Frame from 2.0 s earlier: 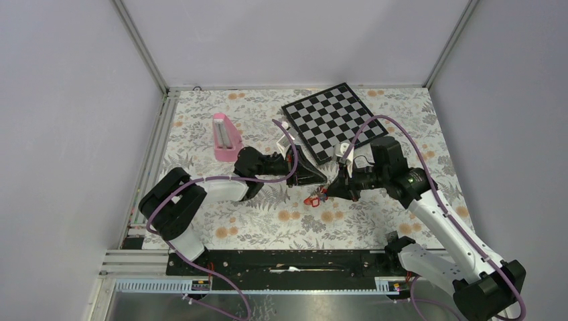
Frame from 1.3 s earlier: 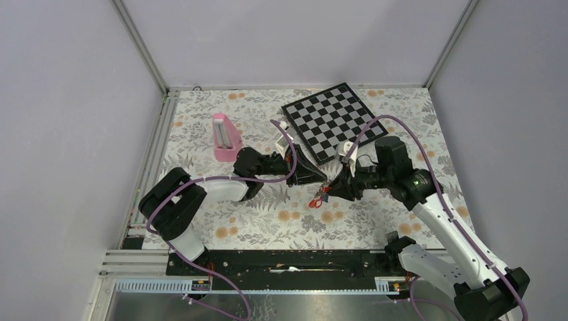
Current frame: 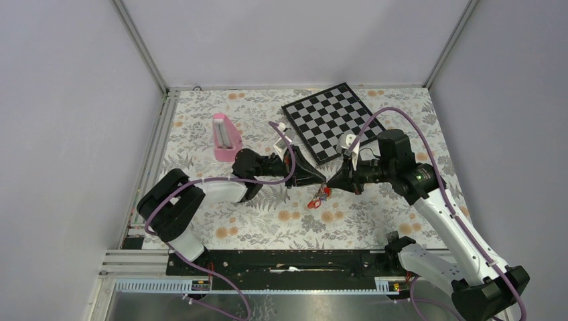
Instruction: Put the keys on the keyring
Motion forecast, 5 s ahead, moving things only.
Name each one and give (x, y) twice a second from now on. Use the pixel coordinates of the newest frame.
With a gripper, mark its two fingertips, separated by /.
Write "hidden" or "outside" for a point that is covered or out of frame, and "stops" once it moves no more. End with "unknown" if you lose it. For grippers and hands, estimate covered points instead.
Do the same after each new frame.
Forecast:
robot's right gripper: (327, 183)/(327, 183) (332, 186)/(332, 186) (333, 191)/(333, 191) (334, 191)/(334, 191) (335, 192)/(336, 188) (333, 192)/(336, 179) (332, 193)/(333, 189) (333, 191)/(333, 191) (333, 191)/(333, 191) (334, 193)/(334, 193) (328, 193)/(328, 193)

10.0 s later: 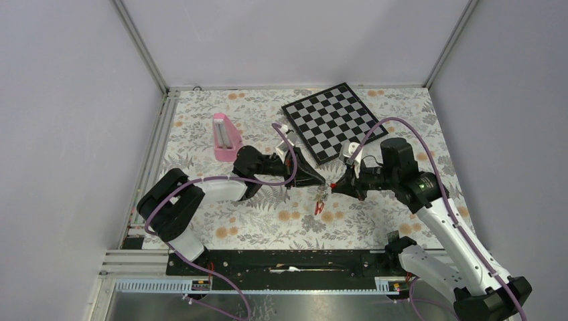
red-handled metal keyring with tagged keys: (325, 193) (330, 193) (340, 192) (337, 195) (348, 211) (354, 216) stops
robot's left gripper: (325, 181)/(325, 181) (325, 182)/(325, 182) (326, 178)/(324, 189) (309, 155)/(312, 166) (302, 147)/(308, 157) (300, 147)/(307, 157) (300, 147)/(307, 157) (297, 144)/(305, 157) (283, 135)/(296, 150) (261, 126)/(280, 140) (237, 121)/(261, 132)
robot's right gripper: (332, 188)/(332, 188) (335, 187)/(335, 187) (343, 186)/(343, 186) (337, 185)/(337, 185) (361, 210)/(361, 210) (378, 221)/(378, 221) (384, 219)/(384, 219) (384, 220)/(384, 213) (382, 214)/(385, 192) (365, 191)/(378, 167) (345, 162)/(367, 147)

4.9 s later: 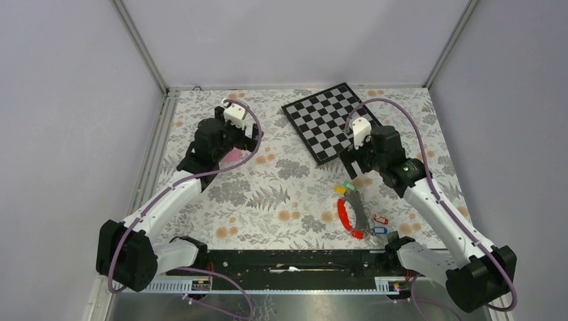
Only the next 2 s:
robot's left gripper: (239, 121)/(262, 132) (220, 124)/(245, 132) (217, 129)/(243, 138) (218, 132)/(243, 142) (218, 134)/(243, 143)
robot's right gripper: (346, 164)/(368, 148) (349, 148)/(374, 137) (365, 145)/(392, 136) (367, 150)/(394, 142) (368, 150)/(396, 142)

